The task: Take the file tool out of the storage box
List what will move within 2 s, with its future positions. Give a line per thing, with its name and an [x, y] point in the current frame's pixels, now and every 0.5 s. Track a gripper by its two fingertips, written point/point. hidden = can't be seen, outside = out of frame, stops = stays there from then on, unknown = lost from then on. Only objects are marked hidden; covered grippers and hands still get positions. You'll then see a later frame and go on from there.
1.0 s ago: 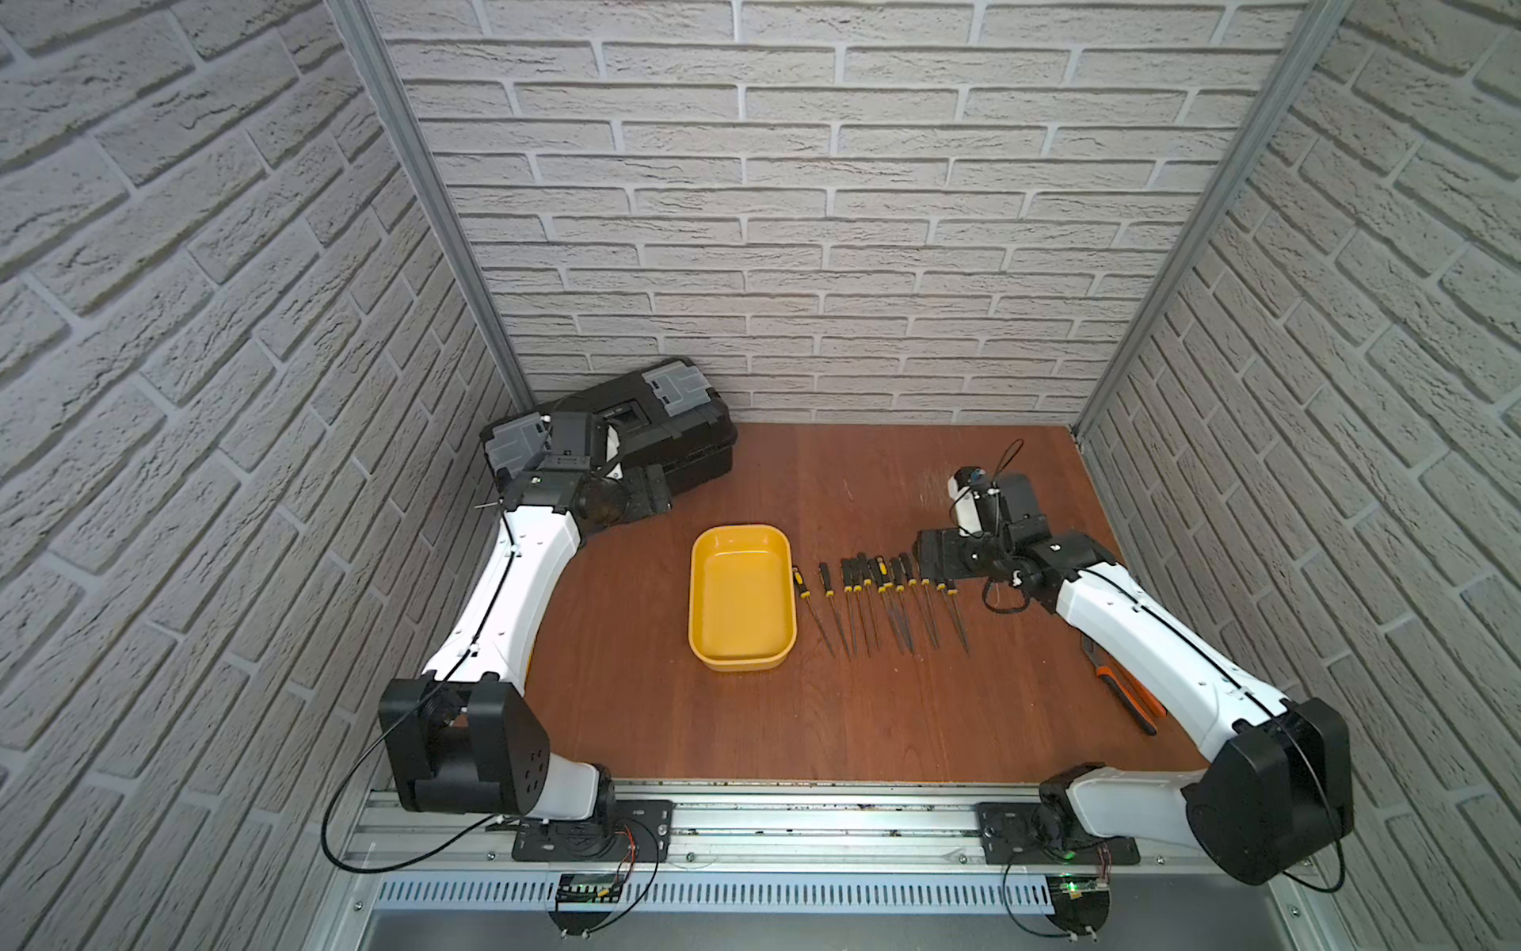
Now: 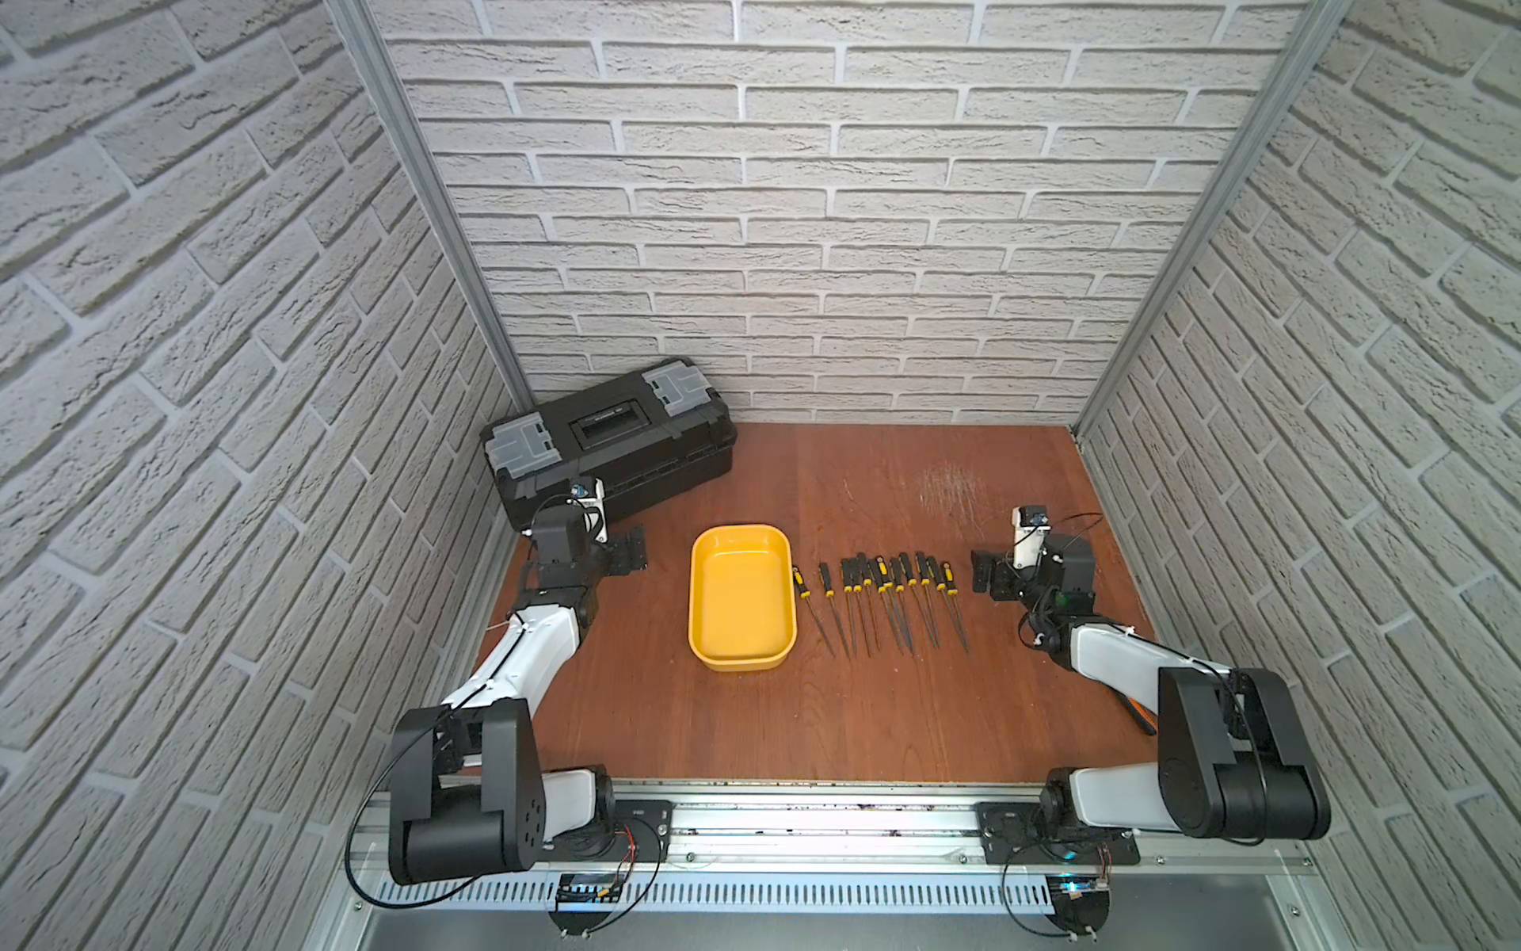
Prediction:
robot's left gripper: [583, 532]/[640, 529] [576, 531]/[632, 532] [582, 564]/[637, 563] [587, 556]/[642, 558] unknown

